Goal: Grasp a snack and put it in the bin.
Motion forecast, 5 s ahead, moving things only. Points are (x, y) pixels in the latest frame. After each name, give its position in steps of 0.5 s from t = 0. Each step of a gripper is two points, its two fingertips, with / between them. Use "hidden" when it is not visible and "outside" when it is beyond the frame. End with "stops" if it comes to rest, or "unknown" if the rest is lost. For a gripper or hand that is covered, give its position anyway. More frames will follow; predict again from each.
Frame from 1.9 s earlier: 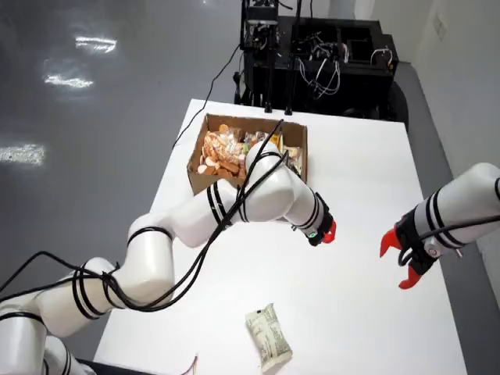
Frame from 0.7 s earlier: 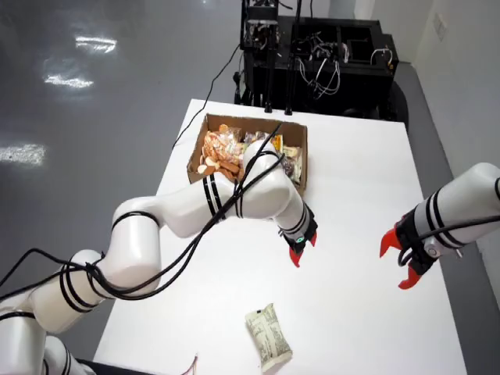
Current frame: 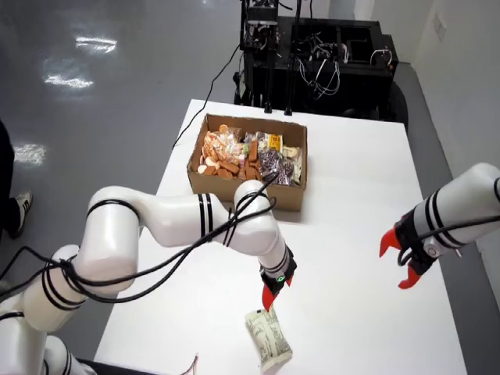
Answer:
pale green snack packet: (269, 337) (269, 337) (269, 337) (269, 337) (270, 338) (273, 335) (280, 315) (287, 256) (287, 208) (284, 177) (274, 149)
left gripper: (268, 312)/(289, 287) (260, 328)/(282, 303) (261, 339)/(283, 315) (262, 349)/(284, 327) (262, 349)/(281, 330) (269, 345)/(279, 333) (277, 324)/(282, 316) (284, 263)/(289, 256) (284, 213)/(289, 207) (281, 183)/(286, 177) (270, 156)/(274, 149)

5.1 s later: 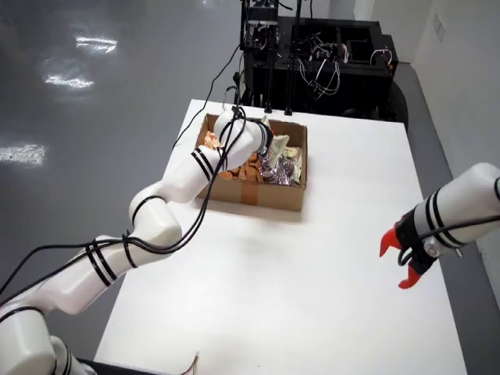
pale green snack packet: (272, 144) (261, 140) (257, 172) (257, 172) (257, 172) hidden hidden (257, 172) hidden hidden hidden
left gripper: (267, 151)/(272, 144) (255, 145)/(262, 135) (256, 144)/(263, 131) (274, 166)/(280, 156) (286, 186)/(291, 179) (293, 216)/(298, 211) (305, 257)/(310, 253) (317, 288)/(322, 284) (317, 280)/(323, 276) (316, 270)/(321, 266) (320, 251)/(325, 248)

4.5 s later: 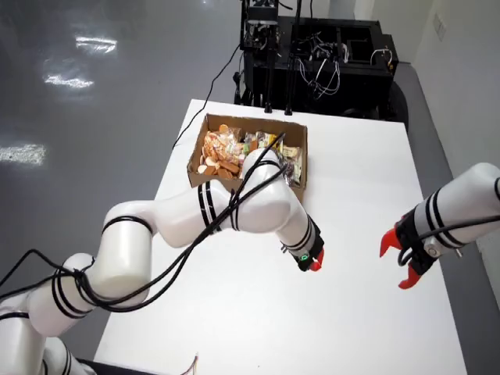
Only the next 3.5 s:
left gripper: (316, 270)/(321, 266) (320, 251)/(325, 248) (325, 233)/(330, 229) (330, 237)/(334, 233) (336, 250)/(340, 246) (335, 247)/(339, 243) (332, 240)/(336, 236) (330, 235)/(334, 231)

